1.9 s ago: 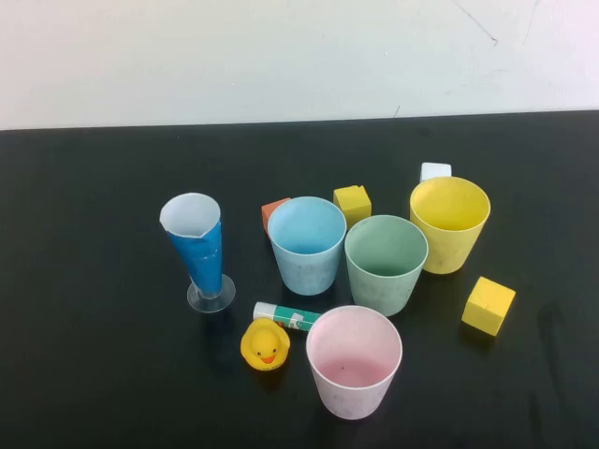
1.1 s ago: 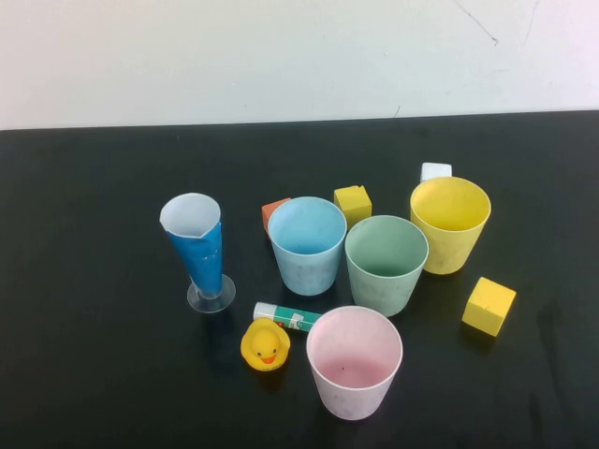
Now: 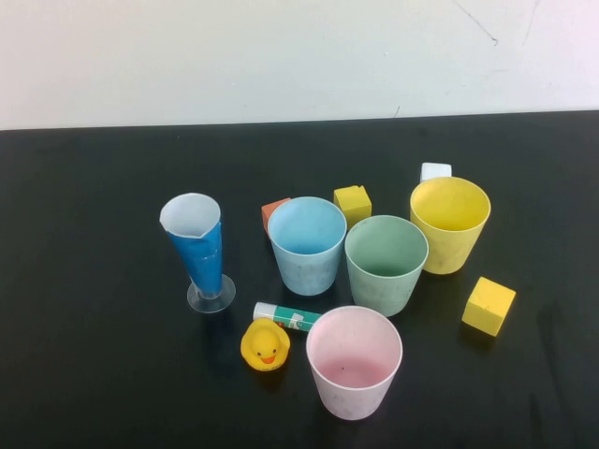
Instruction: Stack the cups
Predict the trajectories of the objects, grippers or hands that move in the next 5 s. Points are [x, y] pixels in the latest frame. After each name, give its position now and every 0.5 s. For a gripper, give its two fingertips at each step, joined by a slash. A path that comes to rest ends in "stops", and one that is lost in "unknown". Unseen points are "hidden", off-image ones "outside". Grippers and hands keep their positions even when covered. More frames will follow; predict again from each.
pink cup: [354, 362] [354, 362] [354, 362] [354, 362] [354, 362] [351, 360] [326, 288] [300, 221] [299, 209] [311, 215] [298, 231]
light blue cup: [307, 245] [307, 245] [307, 245] [307, 245] [307, 245] [307, 245] [307, 245] [300, 249] [295, 253] stops
robot's left gripper: outside outside outside [119, 276]/[119, 276] [288, 294]/[321, 321] [329, 337]/[352, 355] [319, 239]/[320, 240] [289, 180]/[290, 180] [300, 162]/[300, 162] [301, 183]/[302, 183] [285, 183]/[299, 188]

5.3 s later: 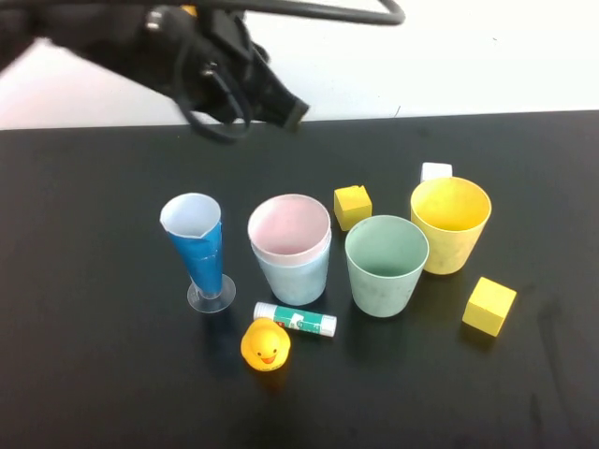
green cup: [386, 265] [386, 265] [386, 265] [386, 265] [386, 265] [386, 265] [386, 265] [386, 265] [395, 249] [408, 230] [365, 173]
yellow cup: [449, 224] [449, 224] [449, 224] [449, 224] [459, 223] [453, 134] [408, 147] [404, 201] [409, 213] [412, 213] [376, 159]
robot's left gripper: [275, 105]/[276, 105] [181, 202]/[182, 202] [81, 341]/[82, 341] [53, 383]/[54, 383] [56, 385]/[57, 385] [58, 383]/[58, 384] [48, 374]/[48, 375] [46, 380]/[47, 380] [53, 388]/[54, 389] [71, 423]/[72, 423] [74, 400]/[75, 401]
robot's right gripper: outside outside outside [517, 195]/[524, 183] [452, 223]/[466, 206] [448, 149]/[450, 148] [390, 144]/[391, 142] [402, 210]/[404, 207] [385, 244]/[401, 218] [387, 248]/[397, 235] [340, 147]/[348, 131]

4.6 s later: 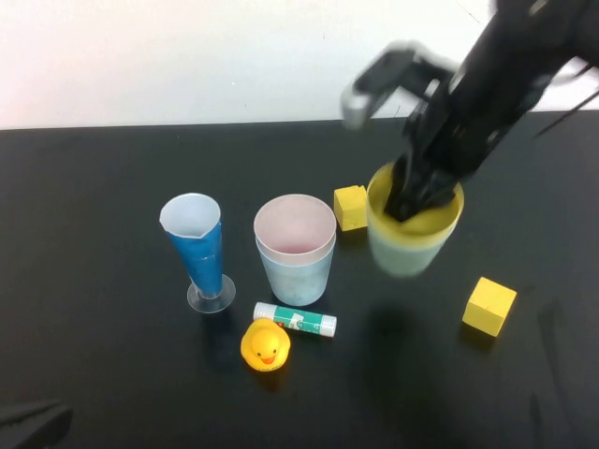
green cup: [410, 226] [354, 160] [315, 196] [299, 230] stops
yellow cup: [413, 213] [367, 145] [325, 184] [298, 217] stops
robot's left gripper: [71, 423]/[72, 423] [75, 399]/[75, 399] [75, 399]/[75, 400] [72, 418]/[73, 419] outside outside stops
robot's right gripper: [392, 222]/[402, 208] [328, 151]/[336, 135] [293, 189]/[301, 176] [287, 166]/[300, 147] [343, 102]/[343, 100] [564, 156]/[565, 154] outside outside outside outside outside

